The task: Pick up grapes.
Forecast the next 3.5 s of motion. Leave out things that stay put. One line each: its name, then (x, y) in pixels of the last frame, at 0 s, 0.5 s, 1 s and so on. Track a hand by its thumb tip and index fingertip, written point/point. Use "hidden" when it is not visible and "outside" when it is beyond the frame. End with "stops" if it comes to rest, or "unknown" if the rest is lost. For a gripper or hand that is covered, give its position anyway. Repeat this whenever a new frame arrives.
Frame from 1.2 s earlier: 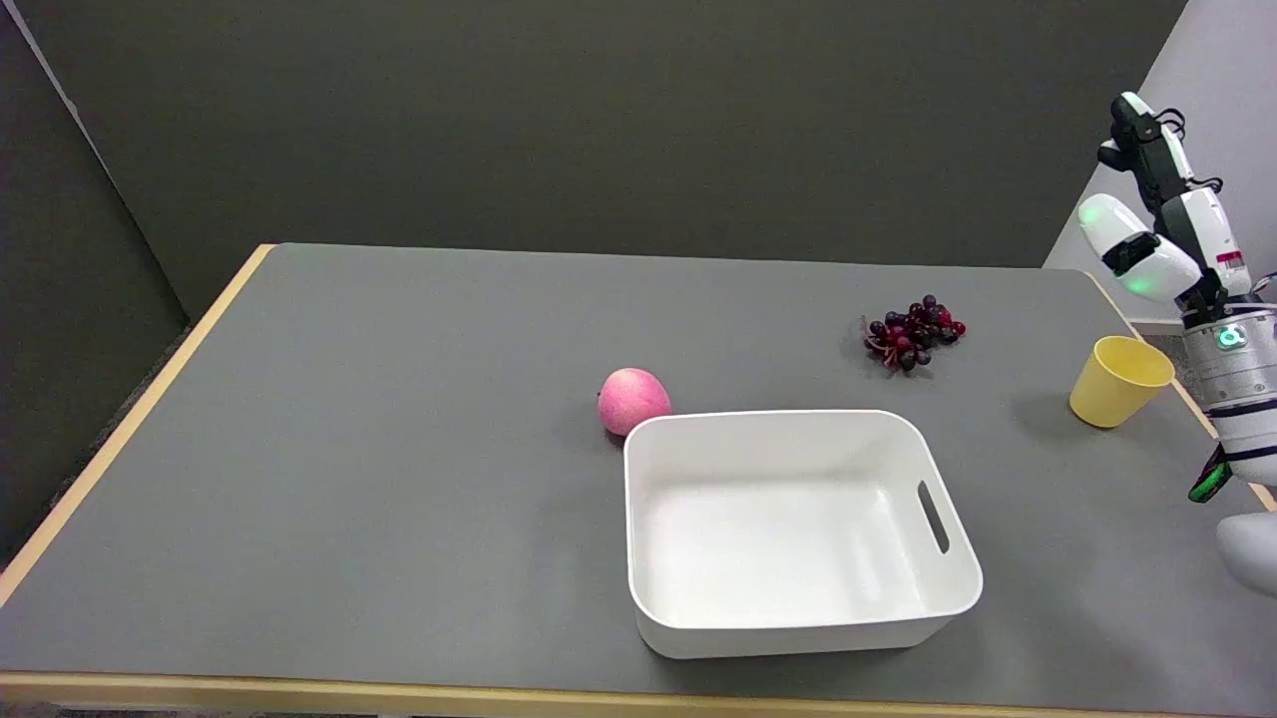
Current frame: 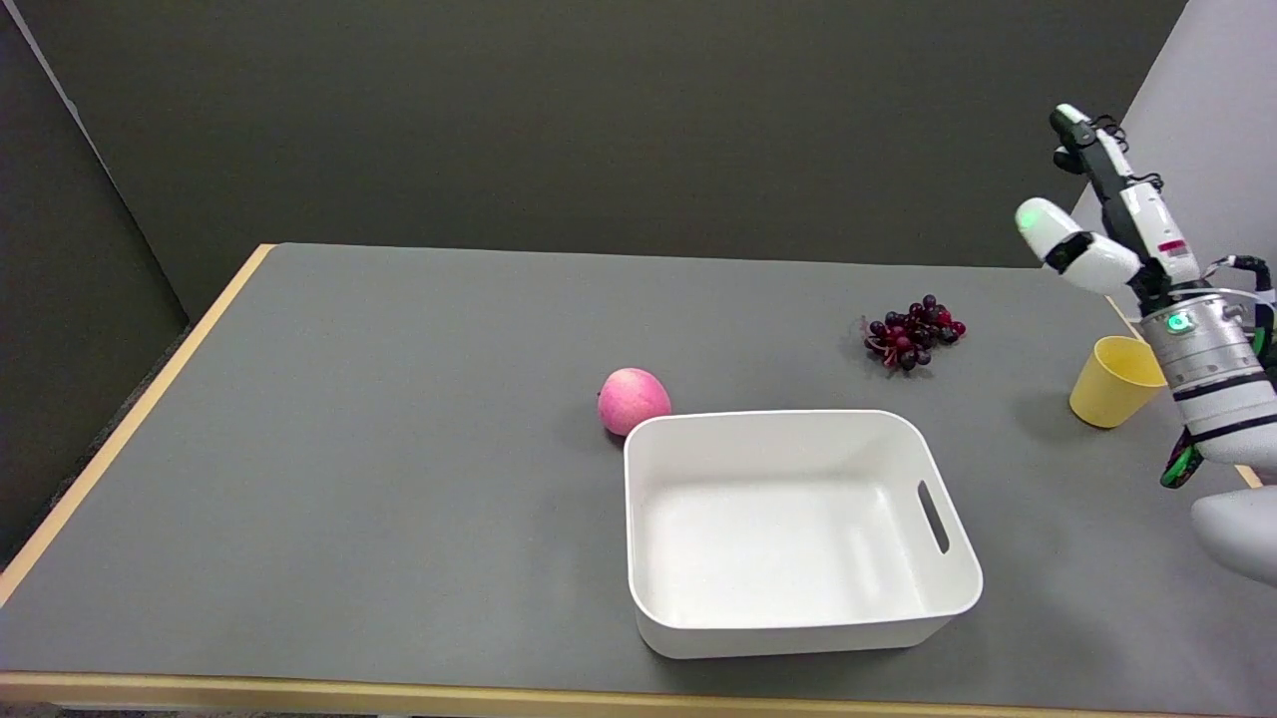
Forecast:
white five-fingered robot hand: (1026, 207)/(1057, 112) (953, 254)/(986, 170) (898, 312)/(925, 234) (880, 338)/(909, 272) (879, 341)/(912, 288) (884, 355)/(914, 303) (889, 355)/(912, 302) (891, 341)/(905, 290)

